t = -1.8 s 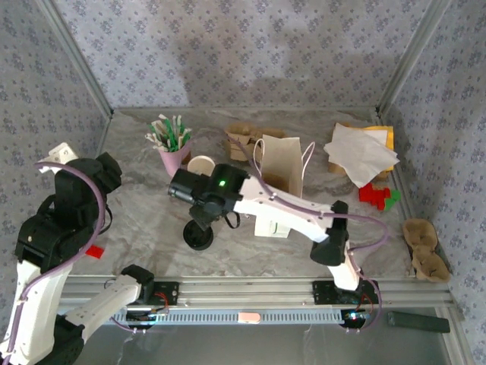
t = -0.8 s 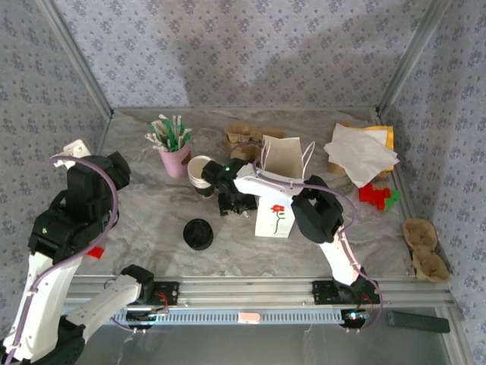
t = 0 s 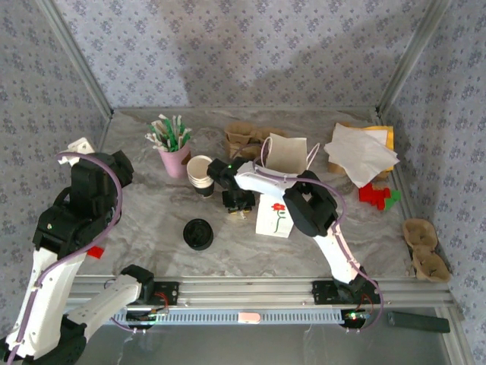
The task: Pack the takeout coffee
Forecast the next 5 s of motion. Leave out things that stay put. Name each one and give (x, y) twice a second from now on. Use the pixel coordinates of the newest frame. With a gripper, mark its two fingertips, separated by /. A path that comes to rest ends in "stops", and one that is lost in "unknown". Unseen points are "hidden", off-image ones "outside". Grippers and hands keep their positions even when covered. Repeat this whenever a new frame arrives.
white paper-wrapped straw: (236, 189) (235, 189) (231, 169) (260, 116) (288, 125) (278, 125) (274, 133) (278, 128) (285, 127) (285, 145) (285, 163)
robot's left gripper: (94, 168)/(116, 156) (95, 168)/(117, 156) (97, 163)/(119, 151) (127, 145)/(148, 137) (156, 134)/(176, 130) (156, 132)/(177, 127) (152, 131)/(174, 127) (150, 130)/(172, 125) (150, 129)/(172, 124) (151, 130)/(173, 125) (151, 134)/(173, 130)
robot's right gripper: (237, 211)/(245, 210) (240, 210)/(242, 210) (237, 193)/(238, 193) (263, 153)/(266, 153) (287, 154)/(291, 154) (278, 153)/(282, 153) (275, 153)/(281, 153) (279, 157)/(282, 157) (299, 154)/(302, 154) (300, 196)/(303, 197) (290, 188)/(293, 190)

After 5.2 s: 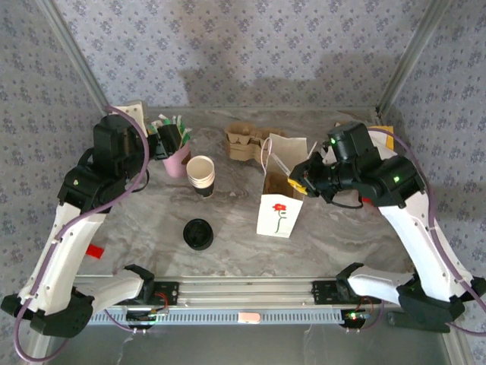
white paper-wrapped straw: (285, 170) (276, 178) (272, 190) stops
robot's left gripper: (150, 133)/(172, 129) (147, 134)/(169, 129) (142, 134)/(165, 130) (151, 130)/(183, 126) (177, 127)/(206, 125) (184, 128)/(212, 128) stops
robot's right gripper: (290, 179)/(292, 182) (283, 159)/(287, 165) (279, 133)/(289, 148) (346, 116)/(361, 131) (345, 163)/(351, 190) (340, 156)/(337, 181) (346, 159)/(343, 177) (348, 161)/(347, 171) (350, 162)/(350, 170) (350, 165)/(350, 171) (353, 150)/(353, 151)

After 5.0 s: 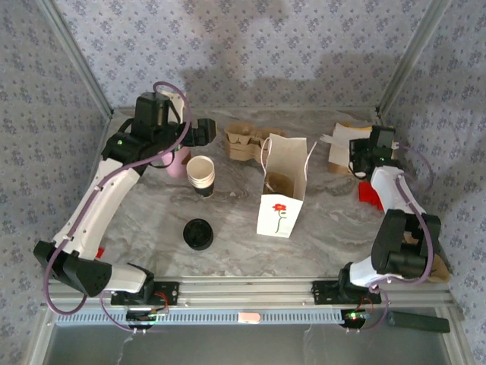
white paper napkin: (357, 146) (355, 142) (354, 134) (354, 111) (350, 93) (343, 89) (341, 89) (340, 90) (327, 93) (306, 97) (283, 99)
robot's left gripper: (182, 126)/(211, 126) (180, 123)/(209, 123) (183, 117)/(213, 119) (205, 92)/(237, 105) (239, 83)/(267, 110) (274, 93)/(293, 122) (295, 86)/(312, 117) (309, 81)/(319, 103) (317, 93)/(317, 93) (278, 76)/(278, 76) (255, 59)/(255, 59)
robot's right gripper: (353, 150)/(353, 150) (356, 139)/(356, 139) (359, 120)/(359, 121) (366, 96)/(366, 96) (367, 71)/(368, 71) (364, 64)/(364, 64) (363, 63)/(363, 64) (363, 64)/(363, 64) (364, 63)/(364, 63) (357, 80)/(362, 84) (318, 140)/(335, 122)

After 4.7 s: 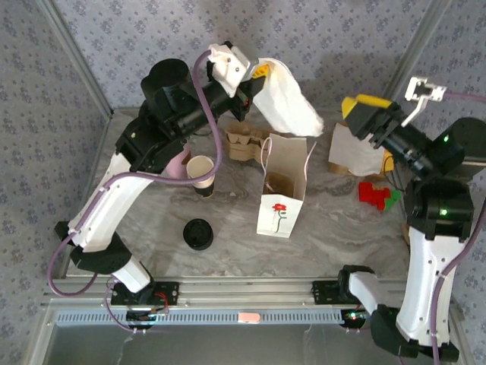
white paper napkin: (286, 100) (281, 97) (278, 94) (279, 92) (283, 87) (280, 94) (284, 104) (289, 114) (296, 123) (307, 134) (308, 135)
robot's left gripper: (264, 67)/(264, 67) (254, 60)/(254, 60) (252, 60)/(252, 60) (252, 60)/(252, 60) (250, 68)/(250, 68) (246, 81)/(246, 81) (251, 88)/(251, 88) (247, 99)/(253, 105) (208, 99)/(231, 130) (233, 80)/(258, 113) (272, 106)/(288, 138)
robot's right gripper: (347, 99)/(358, 98) (295, 161)/(314, 130) (275, 142)/(299, 114) (279, 124)/(291, 111) (298, 102)/(299, 102) (307, 98)/(307, 98) (307, 101)/(308, 101) (319, 101)/(319, 101) (320, 99)/(320, 99) (311, 100)/(312, 100) (309, 103)/(309, 103)

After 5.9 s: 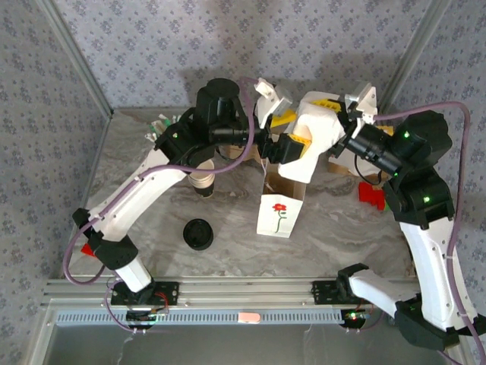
white paper napkin: (310, 137) (303, 133) (296, 127) (291, 108) (296, 88) (310, 94) (305, 92) (305, 95) (310, 100) (303, 104) (300, 111)
robot's left gripper: (295, 118)/(308, 142) (298, 119)/(303, 129) (295, 125)/(296, 126) (262, 97)/(263, 97) (270, 90)/(270, 91) (289, 101)/(290, 101) (289, 94)/(289, 95) (290, 96)/(291, 97) (272, 110)/(282, 128) (220, 106)/(240, 125) (211, 107)/(231, 123)
robot's right gripper: (309, 107)/(309, 106) (311, 107)/(311, 107) (312, 107)/(324, 97) (348, 109)/(376, 100) (321, 86)/(324, 106) (317, 73)/(309, 102) (314, 89)/(309, 110) (314, 96)/(314, 97) (322, 88)/(322, 89) (308, 97)/(308, 97) (300, 116)/(301, 116)

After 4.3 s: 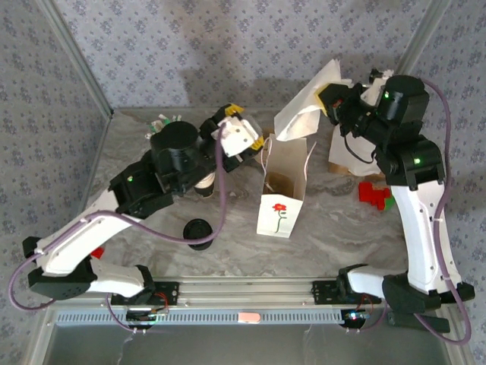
white paper napkin: (311, 102) (299, 108) (299, 117) (295, 128) (287, 141) (284, 145) (283, 149) (281, 155) (282, 166) (283, 172) (283, 173)
robot's left gripper: (241, 111)/(258, 132) (211, 107)/(232, 123) (209, 106)/(230, 122) (206, 108)/(227, 123) (202, 109)/(223, 123) (194, 108)/(216, 122) (192, 107)/(213, 121) (193, 109)/(214, 122) (194, 109)/(215, 123) (190, 107)/(214, 121) (124, 140)/(157, 134)
robot's right gripper: (318, 92)/(318, 93) (297, 110)/(297, 111) (317, 113)/(318, 113) (296, 132)/(297, 132) (287, 147)/(287, 147) (277, 144)/(278, 144) (277, 151)/(278, 152) (280, 156)/(281, 156) (272, 146)/(287, 148) (285, 127)/(303, 126) (365, 150)/(381, 161)

